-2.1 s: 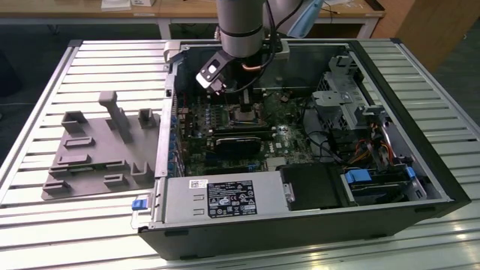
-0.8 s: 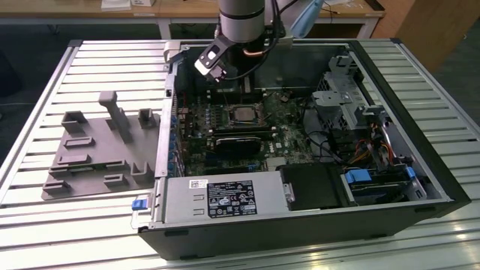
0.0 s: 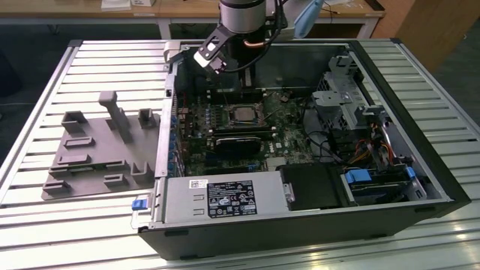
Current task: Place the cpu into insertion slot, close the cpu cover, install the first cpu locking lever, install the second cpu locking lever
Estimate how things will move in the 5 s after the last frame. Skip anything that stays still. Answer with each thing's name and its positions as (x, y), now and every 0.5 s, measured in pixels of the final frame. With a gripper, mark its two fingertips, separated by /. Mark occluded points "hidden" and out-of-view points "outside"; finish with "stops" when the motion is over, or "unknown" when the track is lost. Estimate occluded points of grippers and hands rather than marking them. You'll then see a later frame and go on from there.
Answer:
gripper: (247, 101)/(247, 101) (247, 101)/(247, 101) (247, 101)/(247, 101) (248, 100)/(248, 100) (248, 100)/(248, 100) (251, 100)/(251, 100) (254, 100)/(254, 100) (258, 100)/(258, 99) (263, 99)/(263, 99) (268, 99)/(268, 99) (272, 98)/(271, 98)

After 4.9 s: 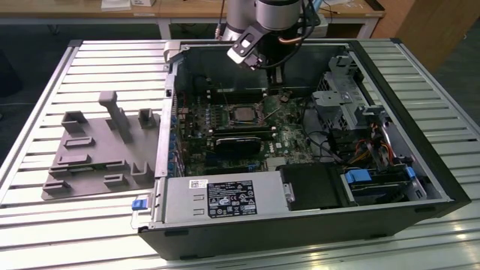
gripper: (271, 98)/(271, 98) (275, 98)/(275, 98) (280, 97)/(280, 97) (283, 97)/(283, 97) (285, 97)/(285, 97) (286, 98)/(286, 98) (286, 100)/(286, 99) (286, 101)/(286, 100) stops

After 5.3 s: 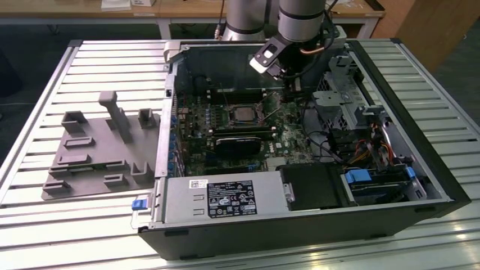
metal cpu locking lever: (271, 114) (270, 114) (269, 113) (267, 112) (266, 112) (264, 111) (263, 111) (262, 111) (261, 111) stops
gripper: (286, 105)/(286, 104) (283, 105)/(283, 105) (278, 106)/(278, 105) (276, 106)/(276, 106) (270, 106)/(270, 106) (268, 106)/(268, 106) (266, 106)/(266, 106) (264, 106)/(264, 106) stops

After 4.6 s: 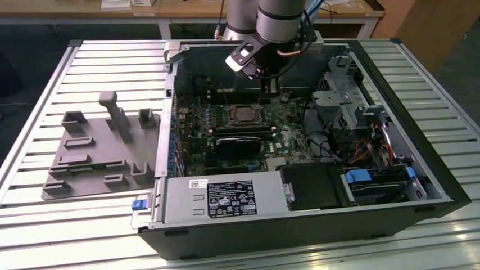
gripper: (263, 107)/(263, 107) (260, 108)/(260, 108) (256, 110)/(256, 109) (252, 111)/(252, 110) stops

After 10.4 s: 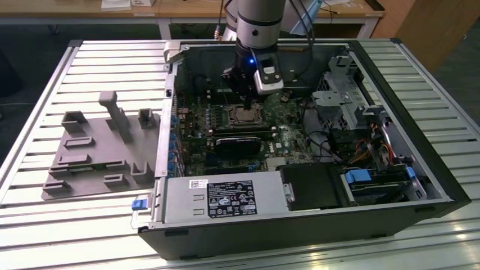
gripper: (248, 111)/(248, 111) (247, 110)/(247, 110) (248, 109)/(247, 109) (248, 110)/(248, 110) (248, 111)/(248, 111) (247, 112)/(246, 112) (246, 113)/(246, 113) (244, 114)/(244, 114) (242, 115)/(242, 115) (239, 115)/(239, 115) (237, 116)/(237, 116)

